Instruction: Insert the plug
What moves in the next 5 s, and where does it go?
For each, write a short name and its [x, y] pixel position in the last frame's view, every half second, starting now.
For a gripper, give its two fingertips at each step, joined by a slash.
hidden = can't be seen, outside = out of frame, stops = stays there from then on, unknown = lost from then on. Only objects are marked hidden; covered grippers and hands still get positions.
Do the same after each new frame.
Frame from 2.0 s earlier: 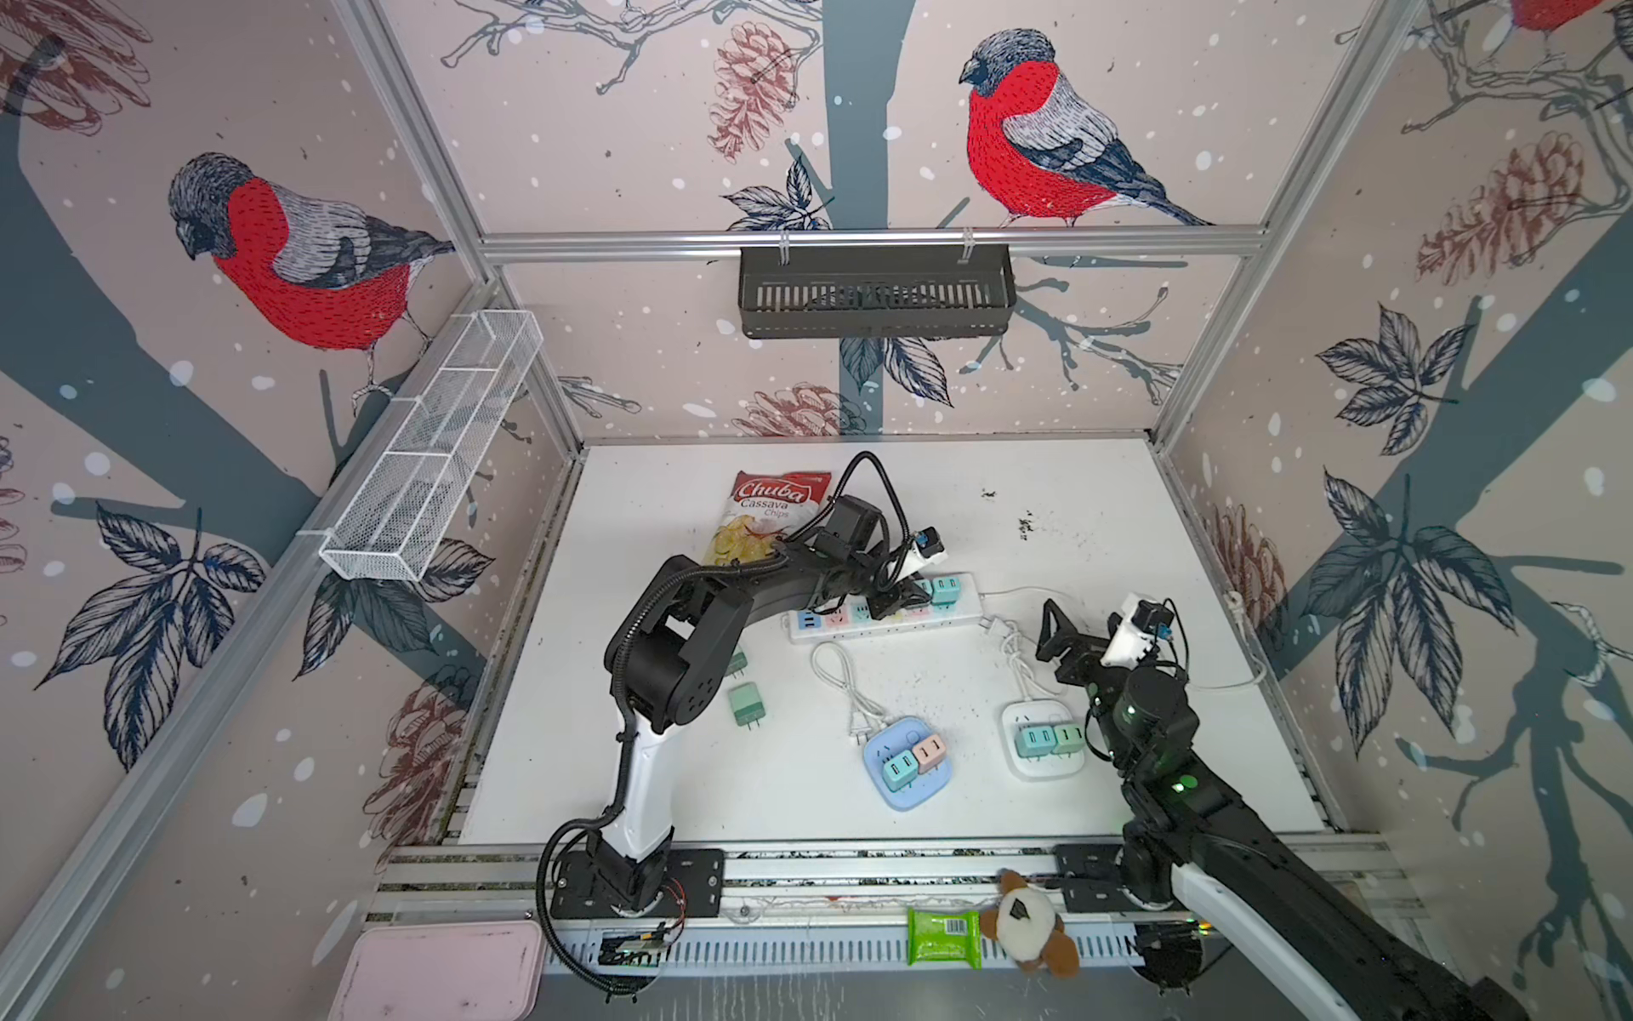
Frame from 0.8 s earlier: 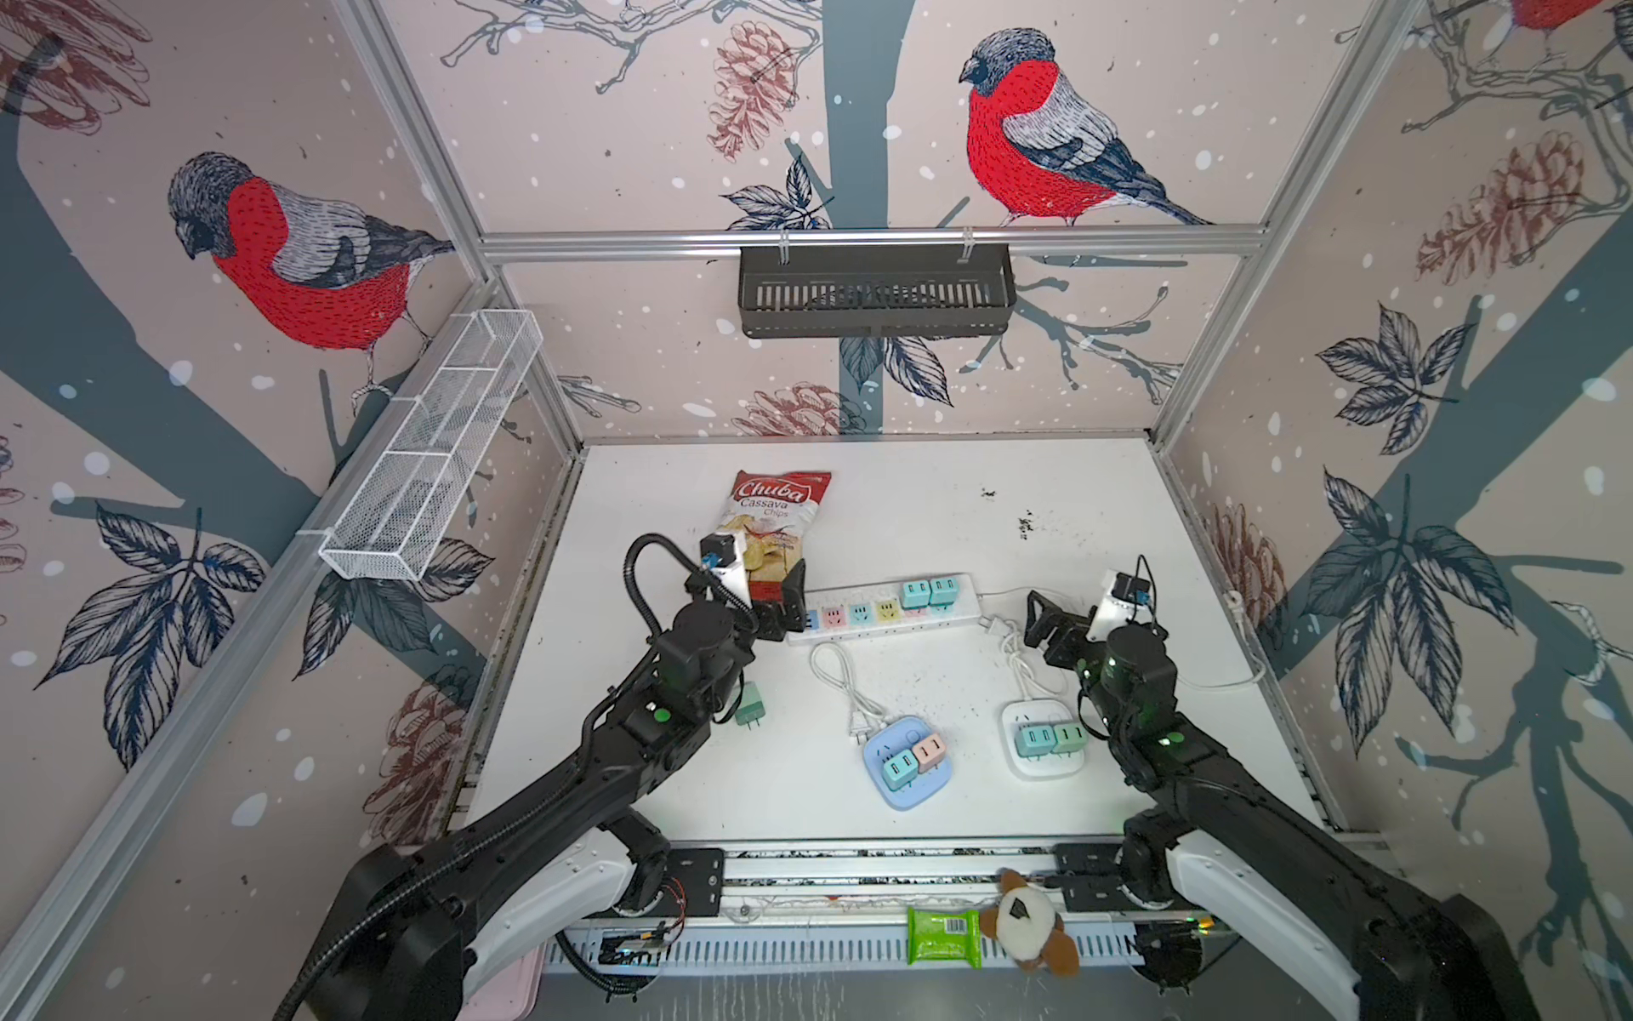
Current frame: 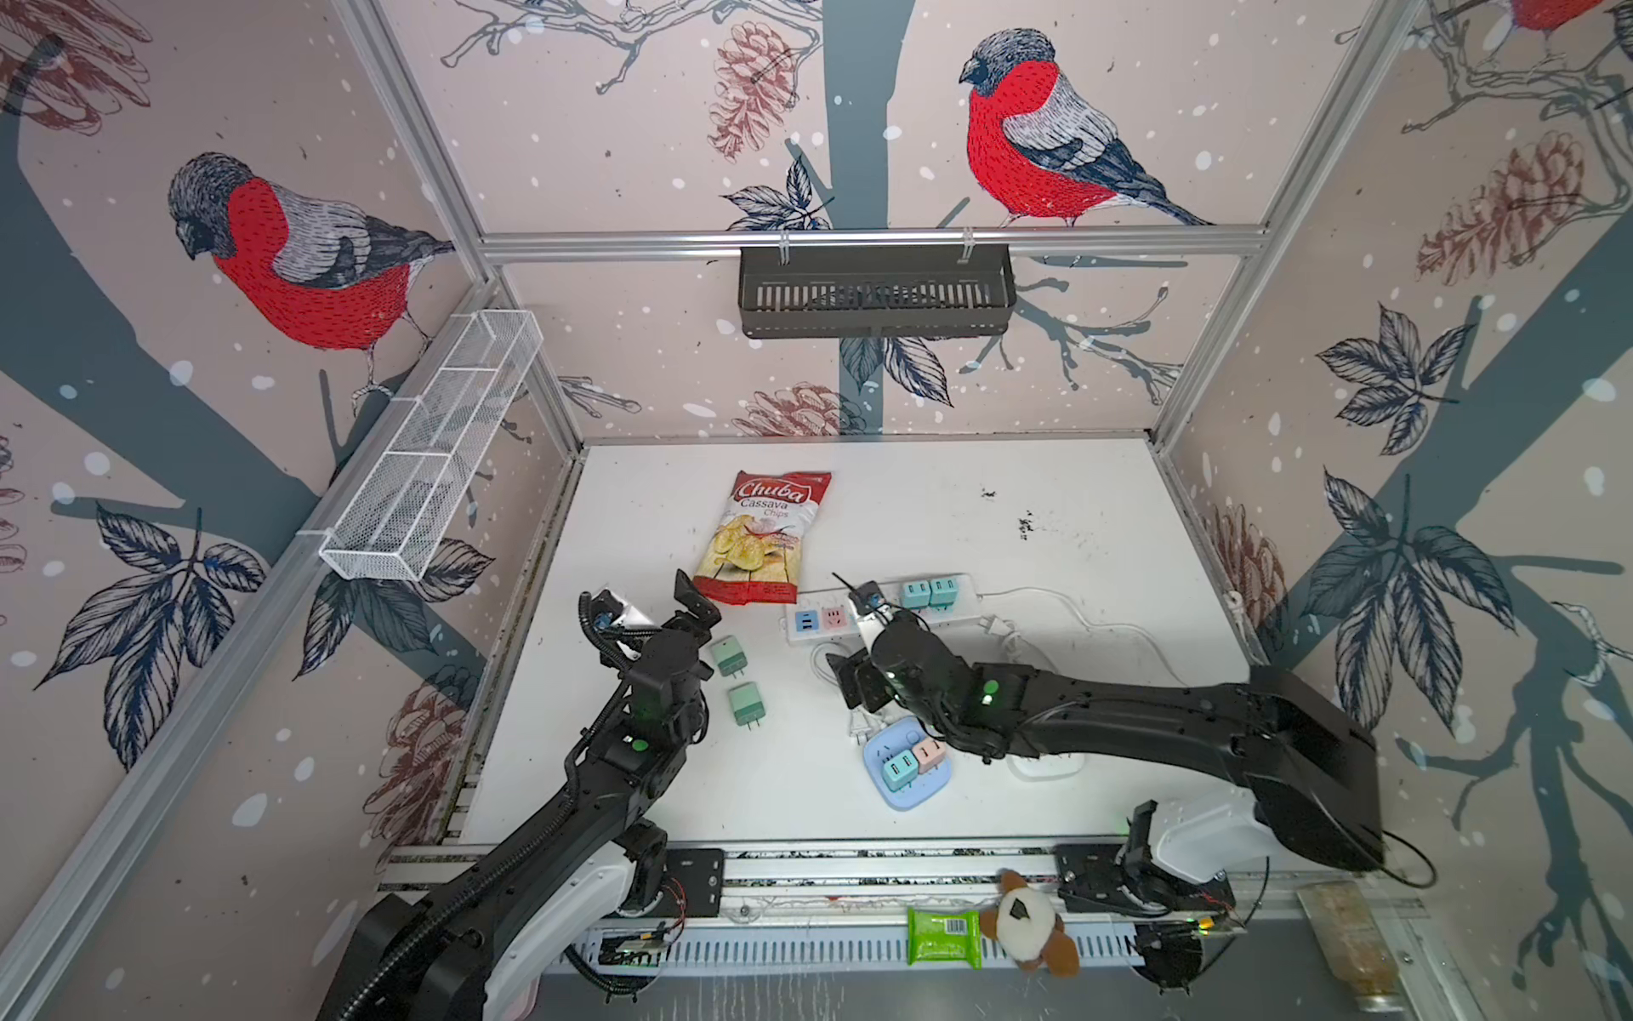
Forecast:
green plug adapter: [745, 702] hidden hidden hidden hidden [855, 674] [930, 659] [941, 669] [949, 678] stops
left gripper: [681, 569]/[584, 595] [651, 590]/[562, 639] [624, 608]/[542, 678] [620, 610]/[539, 684] [620, 610]/[541, 684] [694, 586]/[628, 623] [791, 579]/[750, 573] [852, 607]/[820, 582] [901, 632]/[875, 595] [934, 653]/[913, 610] [958, 672]/[943, 627]
right gripper: [829, 656]/[862, 638] [769, 690]/[806, 665] [716, 720]/[757, 690] [726, 720]/[766, 694] [753, 720]/[785, 694] [844, 685]/[874, 664] [914, 668]/[949, 649] [924, 681]/[958, 657] [931, 690]/[965, 665] stops

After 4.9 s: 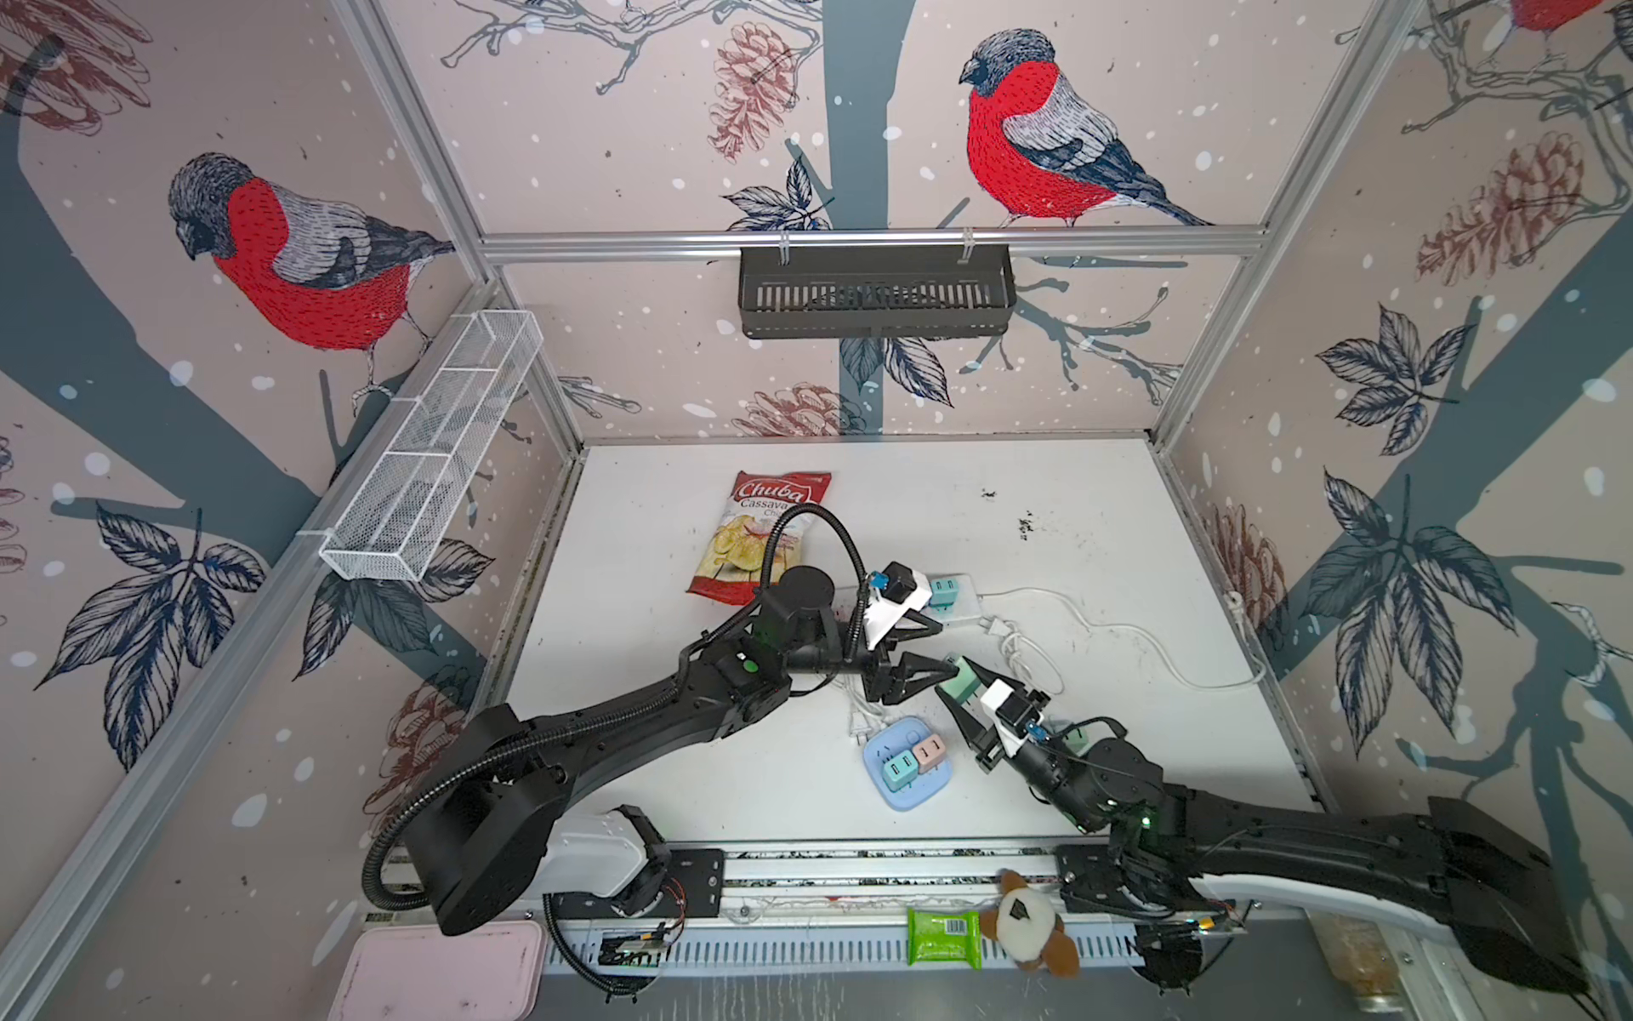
green plug adapter: [959, 682] [960, 680] [962, 679] [927, 654] [874, 635] [860, 633] hidden hidden hidden hidden hidden
left gripper: [957, 671]/[942, 625] [966, 677]/[954, 640] [976, 682]/[967, 655] [942, 662]/[929, 641] [889, 645]/[875, 622] [875, 639]/[865, 619] [886, 631]/[876, 613] [902, 622]/[892, 605] [910, 619]/[900, 601] [901, 612]/[893, 594] [880, 610]/[875, 592]
right gripper: [939, 692]/[970, 664] [939, 696]/[978, 653] [939, 700]/[987, 642] [939, 677]/[1004, 627] [976, 644]/[1042, 616] [1003, 620]/[1054, 617] [1019, 642]/[1039, 603] [1029, 651]/[1037, 597] stops

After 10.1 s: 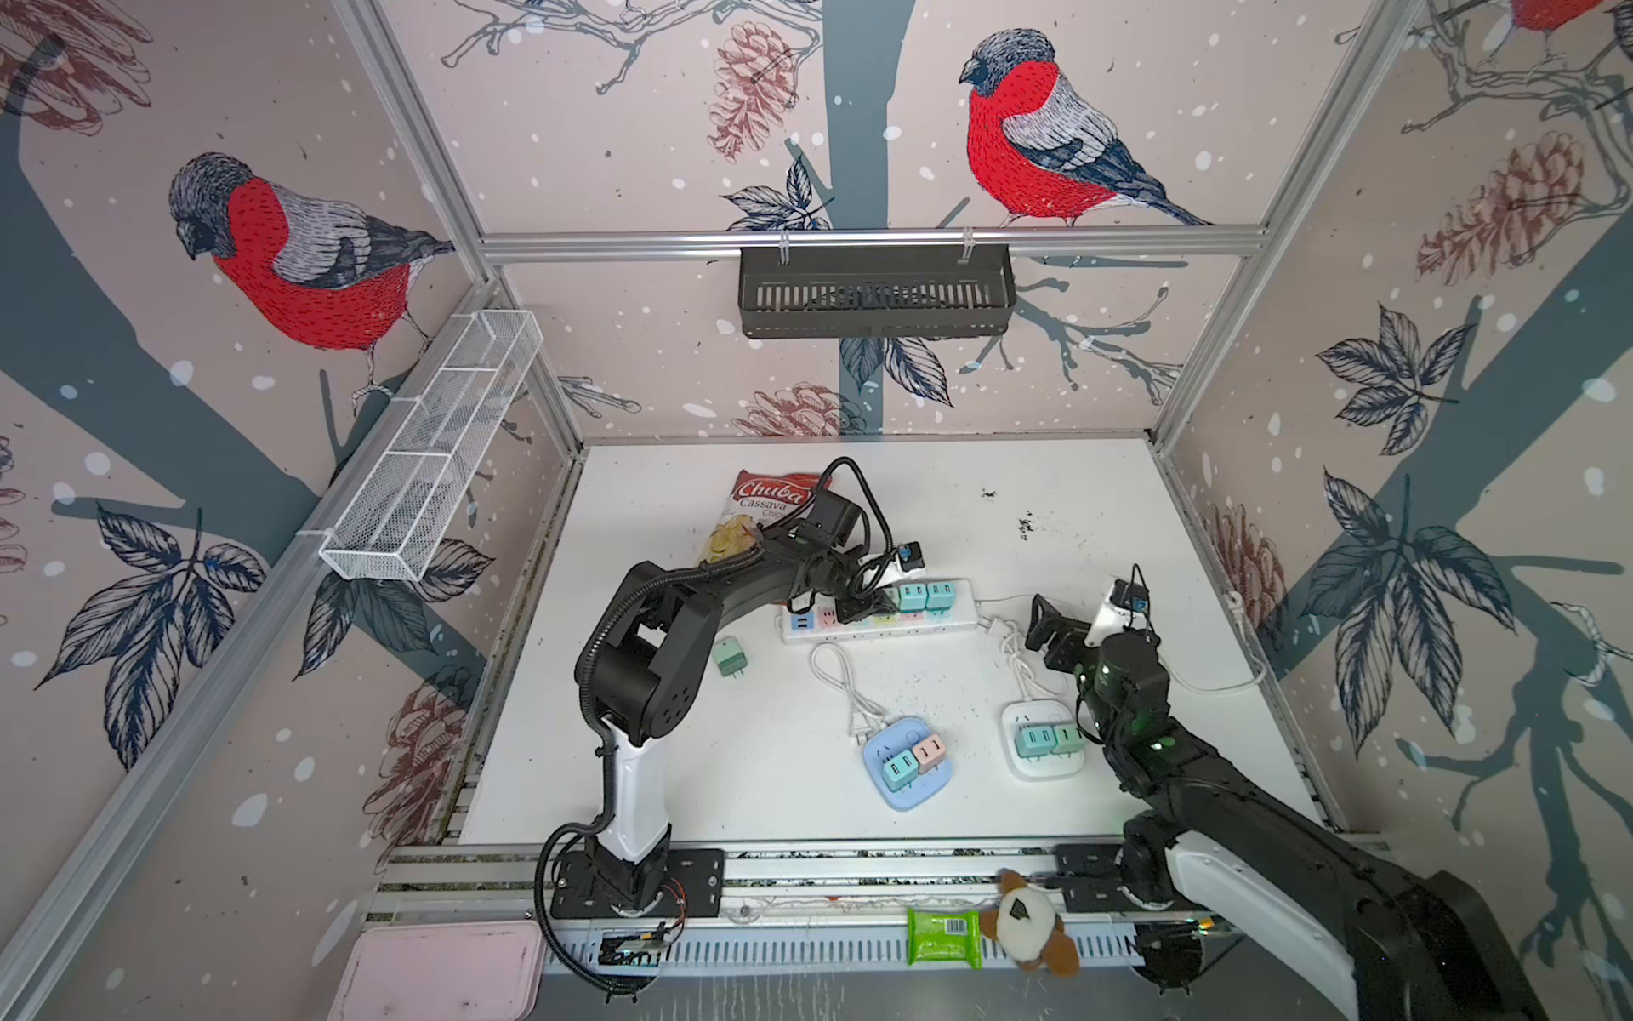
green plug adapter: [730, 656] [730, 656] [730, 656] [730, 656] [730, 656] [730, 656] hidden hidden hidden hidden [855, 649]
left gripper: [896, 607]/[885, 592] [872, 573]/[854, 562] [781, 555]/[752, 558] [729, 591]/[677, 566] [680, 590]/[623, 579] [663, 601]/[603, 591] [660, 609]/[599, 599] [659, 612]/[598, 601] [668, 603]/[616, 600] [685, 587]/[646, 596] [718, 575]/[687, 589]
right gripper: [1028, 648]/[1036, 597] [1031, 640]/[1043, 590] [1030, 634]/[1040, 584] [993, 663]/[983, 607] [898, 683]/[884, 633] [793, 699]/[784, 658] [744, 698]/[752, 660] [712, 688]/[742, 653] [730, 679]/[766, 649] [781, 670]/[812, 646] [841, 659]/[871, 639]

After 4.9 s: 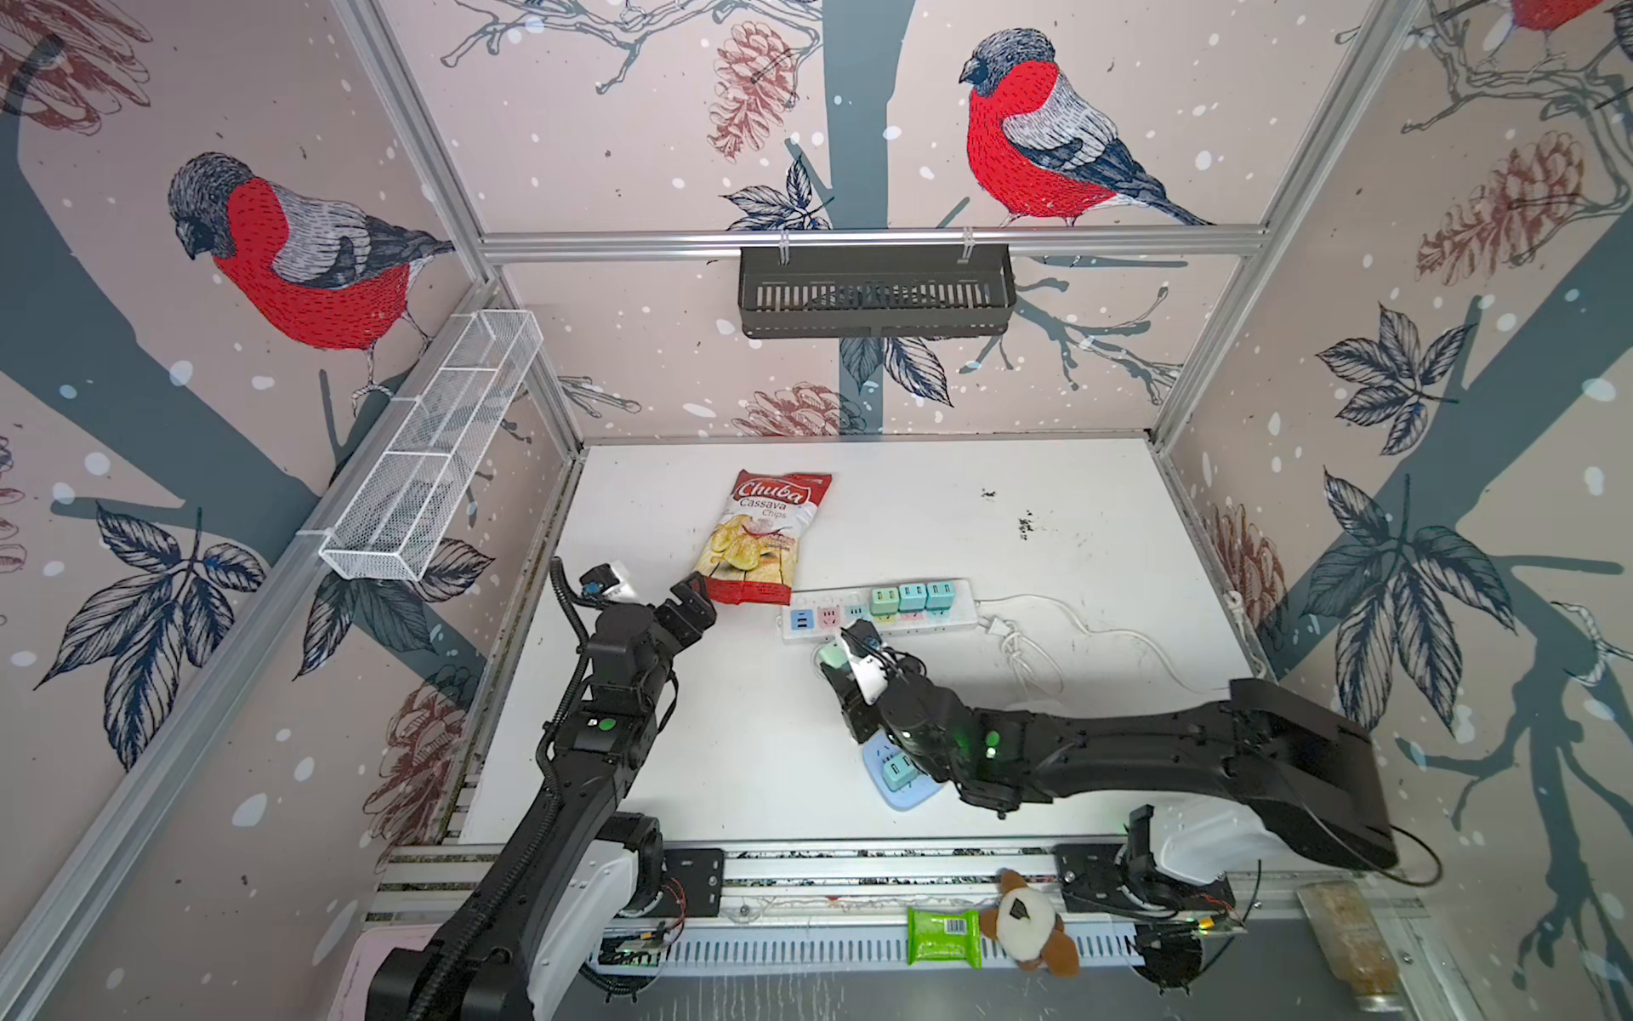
green plug adapter: [834, 653] [939, 630] [934, 656] [932, 670] [951, 668] [949, 666] [937, 664] [877, 645] hidden hidden hidden
left gripper: [699, 574]/[671, 592] [796, 577]/[753, 574] [865, 623]/[829, 590] [897, 641]/[865, 600] [940, 680]/[927, 632] [959, 680]/[947, 650] [956, 674]/[943, 651] [897, 658]/[880, 635] [842, 670]/[830, 647] [815, 655]/[805, 634] [830, 635]/[820, 617]
right gripper: [822, 664]/[850, 643] [921, 638]/[957, 623] [916, 666]/[952, 643] [914, 682]/[946, 653] [936, 683]/[964, 652] [936, 685]/[962, 651] [924, 687]/[961, 641] [919, 676]/[978, 626] [972, 635]/[1040, 611] [1018, 671]/[1021, 615] [1015, 671]/[1020, 613]

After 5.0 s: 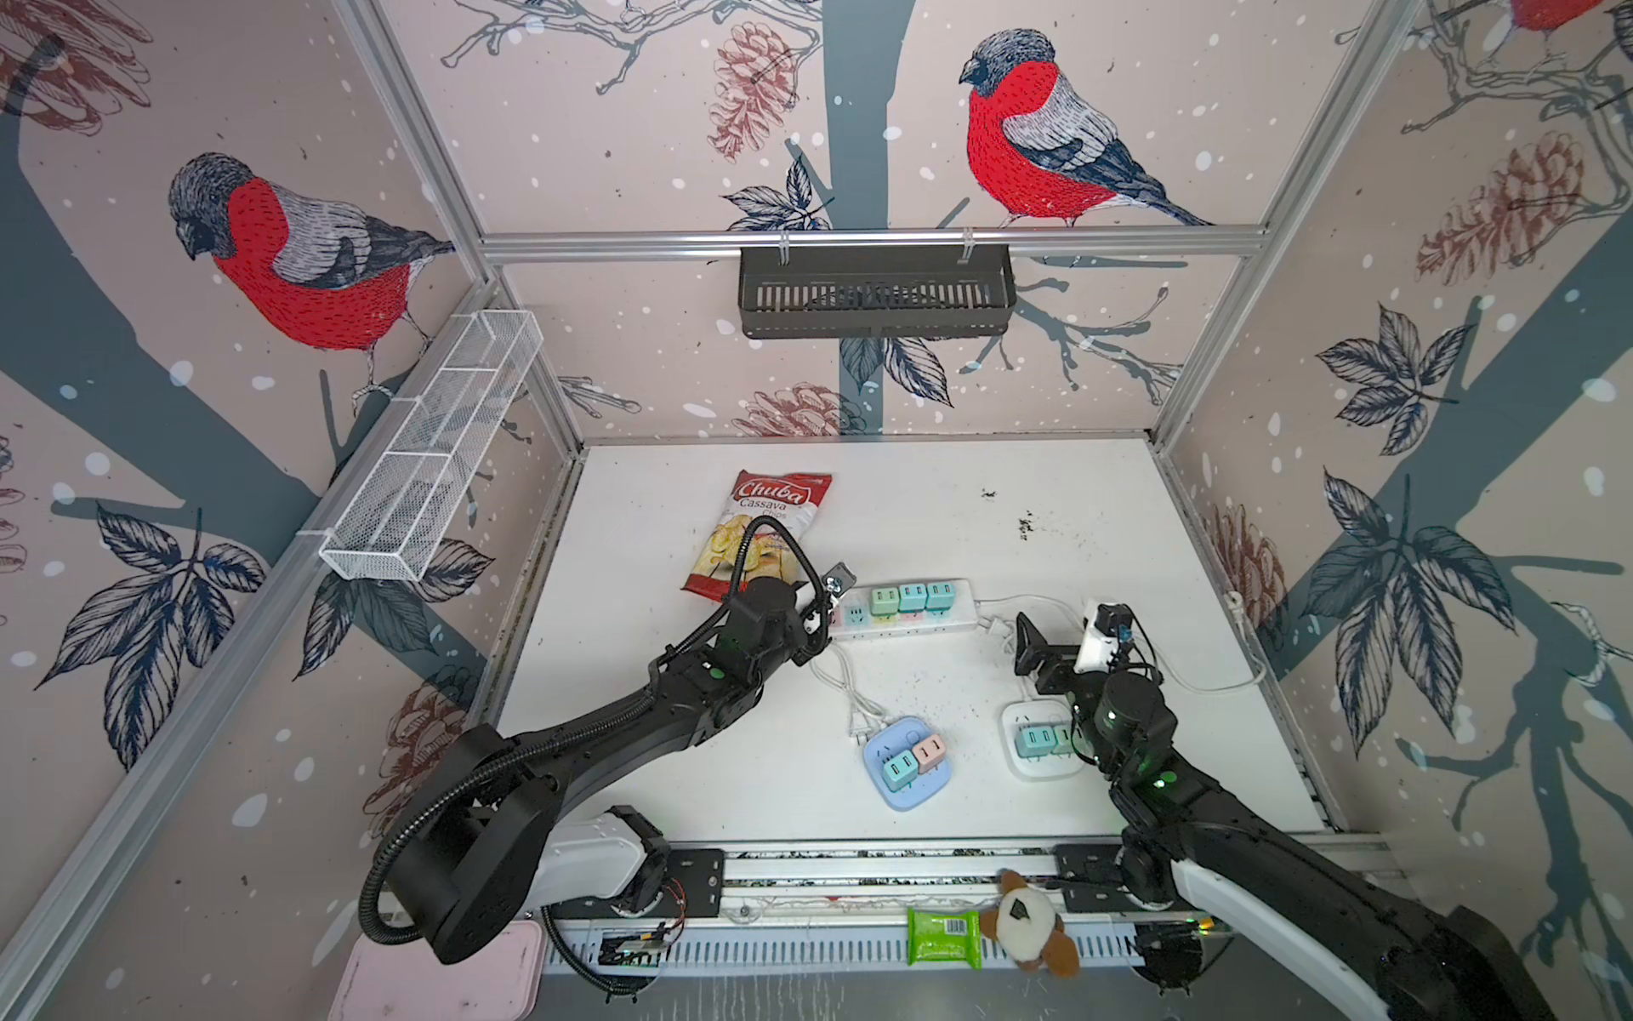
left gripper: [829, 636]/[819, 618] [842, 625]/[832, 607] [847, 628]/[839, 610] [852, 630]/[847, 612] [857, 626]/[849, 608] [876, 623]/[862, 607] [876, 617]/[862, 602] [878, 610]/[866, 595] [883, 603]/[870, 588] [886, 606]/[874, 591] [890, 615]/[880, 600]

